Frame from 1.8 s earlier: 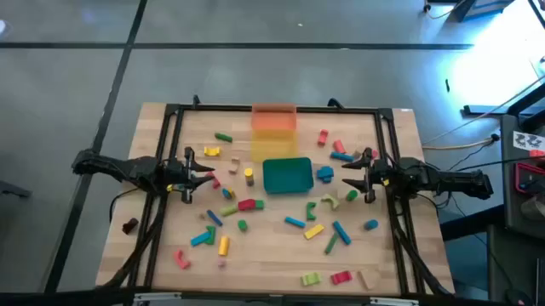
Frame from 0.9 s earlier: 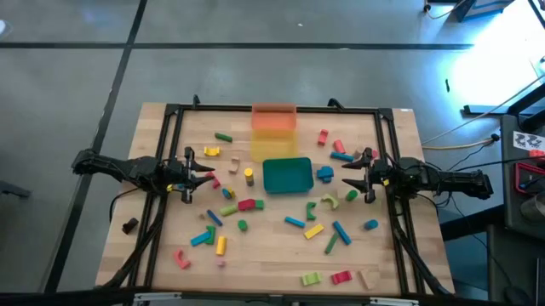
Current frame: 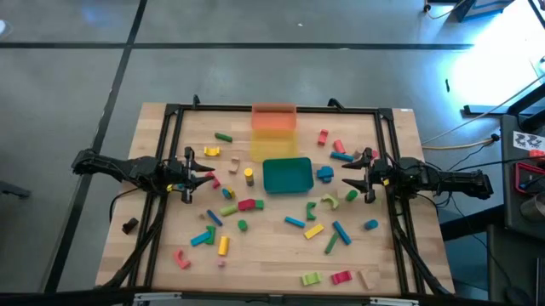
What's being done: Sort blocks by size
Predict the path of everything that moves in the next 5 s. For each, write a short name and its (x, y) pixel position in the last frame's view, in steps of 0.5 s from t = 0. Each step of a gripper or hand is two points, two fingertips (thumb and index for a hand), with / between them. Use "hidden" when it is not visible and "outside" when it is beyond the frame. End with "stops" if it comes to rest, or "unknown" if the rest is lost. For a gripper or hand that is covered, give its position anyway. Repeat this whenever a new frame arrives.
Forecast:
yellow cylinder block: (249, 174) (249, 174) (249, 174) (249, 174) (249, 174) (249, 174) (249, 174) (249, 174) (249, 174) (249, 169) (251, 150)
robot's left gripper: (215, 171)/(215, 177) (214, 169)/(214, 174) (210, 150)/(211, 155) (213, 144)/(215, 148) (220, 149)/(223, 157) (229, 160)/(231, 170) (241, 168)/(242, 179) (246, 171)/(248, 182) (251, 170)/(253, 180) (252, 172)/(253, 178) (255, 146)/(258, 152)
robot's right gripper: (342, 179)/(342, 167) (342, 176)/(342, 164) (346, 165)/(348, 153) stops

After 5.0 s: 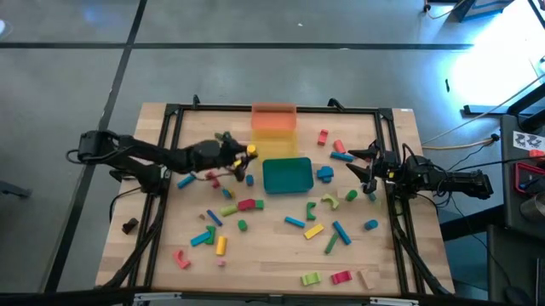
yellow cylinder block: (251, 150) (261, 116) (269, 112) (282, 123) (285, 126) stops
robot's left gripper: (255, 146)/(258, 152) (264, 115)/(267, 121) (270, 110)/(275, 116) (270, 105)/(276, 112) (271, 109)/(277, 117) (268, 120)/(272, 127) (266, 127)/(269, 134) (265, 128)/(268, 135) (265, 128)/(268, 135) (265, 128)/(268, 135) (256, 129)/(259, 137)
robot's right gripper: (346, 164)/(348, 152) (346, 163)/(348, 152) (345, 165)/(347, 153) (347, 156)/(352, 145) (357, 146)/(365, 138) (355, 146)/(364, 139) (354, 145)/(363, 140) (353, 151)/(362, 145) (355, 155)/(364, 150) (352, 151)/(357, 148) (339, 130)/(344, 127)

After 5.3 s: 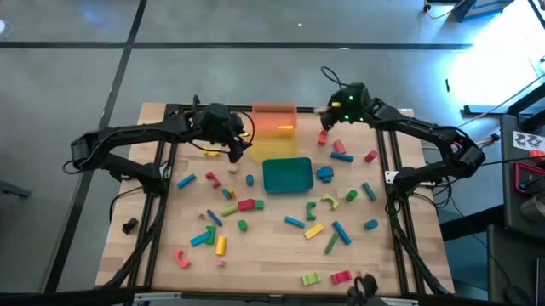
plain wooden cylinder: (322, 110) (295, 109) (277, 113) (262, 123) stops
blue cylinder block: (250, 180) (250, 180) (250, 180) (250, 180) (250, 180) hidden (254, 190) stops
long blue block: (227, 194) (227, 194) (227, 194) (227, 194) (227, 194) (227, 194) (227, 194) (227, 194) (213, 204) (204, 207) (203, 207)
robot's left gripper: (249, 137)/(252, 145) (249, 149)/(251, 158) (243, 160)/(245, 168) (244, 168)/(244, 177) (247, 175)/(247, 184) (250, 174)/(250, 183) (251, 174)/(251, 183) (255, 179)/(251, 188) (261, 180)/(256, 188) (261, 179)/(257, 188) (257, 181)/(252, 189)
robot's right gripper: (319, 112)/(323, 109) (292, 114)/(295, 111) (277, 112)/(282, 106) (277, 112)/(283, 104) (288, 113)/(292, 105) (290, 116)/(294, 108) stops

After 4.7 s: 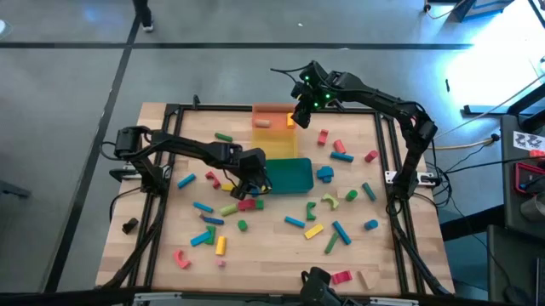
blue cylinder block: (254, 191) (252, 194) hidden hidden hidden (274, 114) (275, 115) (279, 121) (279, 125) stops
operator's hand: outside outside outside outside outside (233, 296)/(230, 287) (234, 290)/(229, 280) (234, 295)/(231, 286) (238, 300)/(236, 293) (240, 303)/(238, 297) outside
robot's left gripper: (260, 178)/(256, 187) (255, 182)/(249, 190) (254, 187)/(249, 192) (256, 176)/(254, 182) (272, 137)/(272, 143) (273, 114)/(273, 121) (271, 109)/(274, 118) (273, 112)/(276, 122) (277, 118)/(280, 128) (280, 116)/(282, 127) (279, 112)/(282, 123)
robot's right gripper: (292, 118)/(296, 109) (292, 118)/(296, 110) (298, 118)/(302, 109) (327, 122)/(330, 112) (339, 130)/(343, 121) (333, 156)/(337, 148) (330, 169)/(332, 159) (327, 173)/(328, 162) (326, 176)/(327, 165) stops

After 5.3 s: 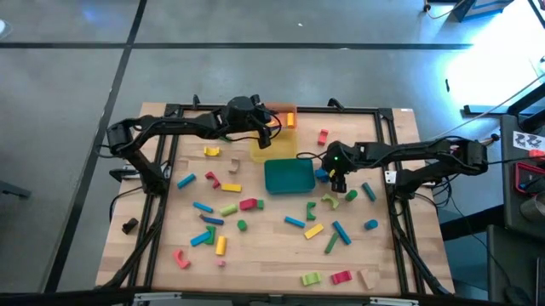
blue arch block: (322, 173) (325, 172) (313, 151) (294, 145) (281, 150) stops
robot's left gripper: (278, 115)/(281, 126) (267, 118)/(270, 129) (242, 127)/(245, 137) (225, 139)/(229, 148) (224, 153)/(231, 159) (230, 164)/(237, 170) (230, 168)/(238, 174) (232, 169)/(236, 173) (233, 169)/(234, 170) (226, 170)/(230, 174) (230, 163)/(233, 169)
robot's right gripper: (326, 177)/(326, 168) (329, 174)/(329, 167) (319, 154)/(319, 147) (293, 146)/(293, 138) (288, 142)/(288, 131) (290, 134)/(290, 124) (298, 132)/(296, 122) (318, 125)/(317, 114) (337, 137)/(339, 126) (339, 143)/(340, 132) (335, 150)/(336, 139)

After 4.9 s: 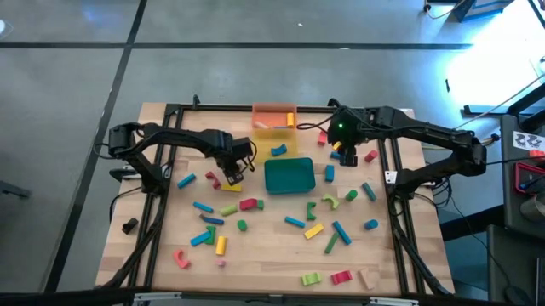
robot's left gripper: (230, 164)/(233, 170) (237, 160)/(239, 166) (239, 161)/(240, 167) (238, 163)/(238, 165) (241, 161)/(241, 162) (247, 147)/(247, 148) (265, 144)/(266, 146) stops
robot's right gripper: (336, 149)/(336, 138) (335, 150)/(336, 139) (335, 150)/(336, 139) (335, 150)/(336, 139) (335, 150)/(336, 139) (335, 148)/(338, 137) (327, 143)/(331, 132) (326, 136)/(330, 127) (323, 144)/(327, 136) (320, 144)/(324, 136) (320, 145)/(323, 139)

